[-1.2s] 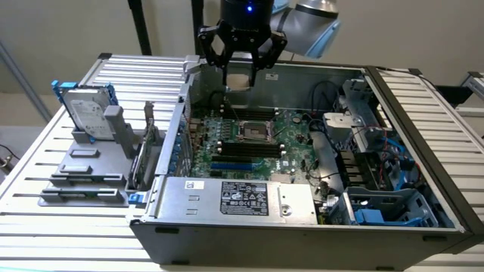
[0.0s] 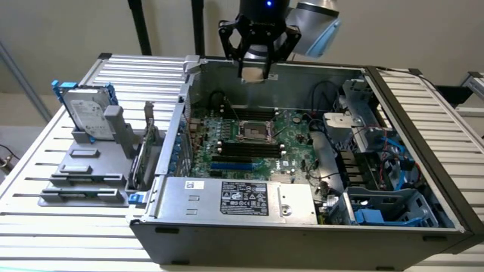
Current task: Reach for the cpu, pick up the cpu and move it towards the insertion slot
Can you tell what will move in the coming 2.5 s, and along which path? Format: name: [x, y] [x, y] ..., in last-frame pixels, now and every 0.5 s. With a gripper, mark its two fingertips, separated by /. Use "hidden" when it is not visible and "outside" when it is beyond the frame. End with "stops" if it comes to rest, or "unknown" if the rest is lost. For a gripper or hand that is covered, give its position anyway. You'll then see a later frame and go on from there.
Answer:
square silver CPU: [253, 75] [256, 74] [260, 73] [263, 73] stops
black robot gripper: [240, 76]/[265, 78] [244, 76]/[269, 77] [248, 75]/[273, 76] [251, 75]/[275, 76] stops

